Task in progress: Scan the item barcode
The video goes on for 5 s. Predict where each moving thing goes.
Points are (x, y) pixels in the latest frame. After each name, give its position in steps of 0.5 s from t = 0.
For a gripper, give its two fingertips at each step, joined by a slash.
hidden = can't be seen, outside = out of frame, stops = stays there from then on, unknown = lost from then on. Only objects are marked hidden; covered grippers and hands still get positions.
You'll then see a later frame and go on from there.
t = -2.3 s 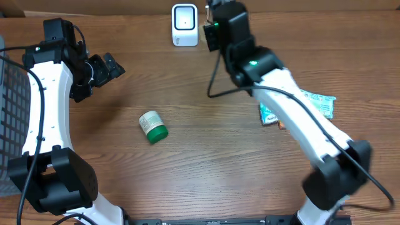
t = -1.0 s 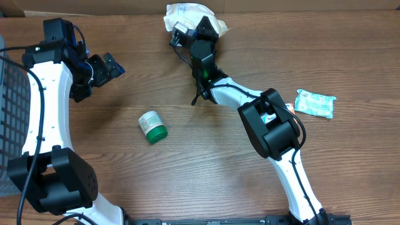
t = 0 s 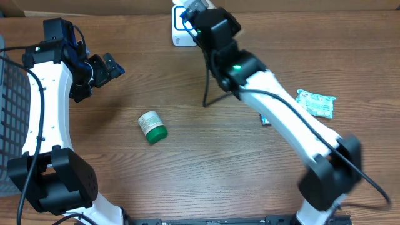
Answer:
beige and brown snack pouch: (211, 10) (255, 60) (273, 82) (285, 98) (290, 101) (290, 97) (289, 93) stops
white jar with green lid: (153, 127) (153, 127) (153, 127) (153, 127) (153, 127) (153, 127) (153, 127) (161, 123) (175, 117) hidden hidden
robot's right gripper: (214, 21)/(214, 21) (254, 77)/(254, 77) (302, 98)/(306, 101) (295, 90)/(310, 101) (203, 94)/(225, 93) (153, 130)/(173, 116) (150, 136)/(169, 121) (152, 138)/(163, 128) (177, 130)/(189, 120) (219, 134)/(221, 116) (231, 133)/(230, 116)

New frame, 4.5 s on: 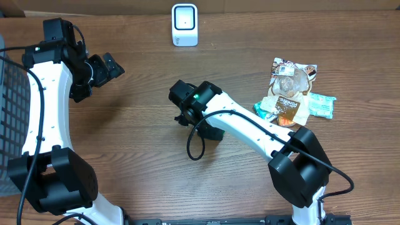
white jar with green lid: hidden hidden (229, 112) (231, 117) (219, 121) (219, 121) hidden hidden (218, 121) (216, 121) (214, 122)
robot's right gripper: (219, 134)/(221, 116) (231, 133)/(230, 116) (238, 121)/(231, 105) (239, 122)/(228, 109) (220, 135)/(199, 116) (180, 153)/(166, 128) (166, 109)/(193, 89) (213, 96)/(236, 96) (211, 110)/(237, 114) (209, 116)/(227, 118) (203, 114)/(216, 102)

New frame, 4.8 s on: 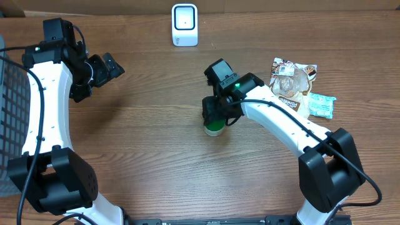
white jar with green lid: (214, 122) (214, 122) (214, 122) (214, 122) (211, 125) (210, 125) (207, 119) (203, 119) (200, 119) stops
robot's right gripper: (207, 116)/(222, 112) (198, 115)/(209, 94) (207, 128)/(224, 107) (201, 124)/(227, 115) (203, 120)/(225, 123) (203, 122)/(223, 127) (200, 119)/(217, 115) (199, 129)/(202, 106) (188, 117)/(202, 92) (190, 110)/(218, 109) (194, 111)/(218, 115)

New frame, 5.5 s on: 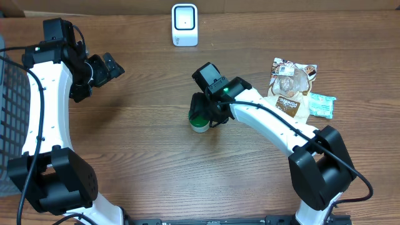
white jar with green lid: (199, 119) (199, 119) (202, 118) hidden (194, 121) (195, 121) (195, 121) (195, 121) (195, 121) (196, 119) (189, 106)
robot's right gripper: (194, 113)/(212, 116) (188, 114)/(217, 115) (197, 121)/(216, 119) (194, 114)/(207, 104) (197, 127)/(196, 108) (202, 131)/(191, 105) (181, 117)/(199, 93) (190, 112)/(218, 112) (185, 113)/(212, 112) (191, 121)/(209, 120) (188, 114)/(205, 110)

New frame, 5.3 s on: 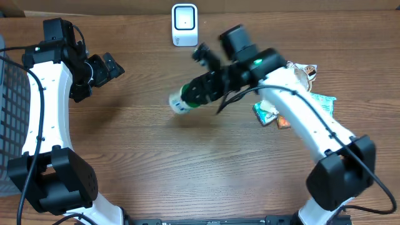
white jar with green lid: (186, 99) (188, 92) (189, 88) (196, 85) (196, 88) (195, 86) (196, 79) hidden hidden (192, 9) (185, 17)
robot's right gripper: (184, 100)/(196, 93) (191, 92)/(197, 84) (194, 86)/(199, 81) (200, 82)/(205, 80) (201, 84)/(205, 83) (200, 81)/(205, 81) (195, 70)/(208, 63) (185, 8)/outside (189, 22)/(195, 9) (190, 22)/(196, 9) (182, 32)/(190, 18)

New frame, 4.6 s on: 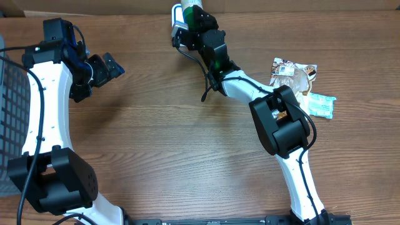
white jar with green lid: (192, 9) (184, 16) (204, 77) (230, 102) (255, 84) (260, 82) stops
robot's right gripper: (190, 22)/(195, 9) (180, 31)/(189, 16) (188, 85)/(203, 75) (220, 103)/(236, 95) (253, 79)/(269, 76) (247, 80)/(276, 75) (268, 43)/(308, 39) (277, 52)/(319, 48) (282, 57)/(324, 54) (291, 57)/(334, 51) (306, 110)/(345, 109)

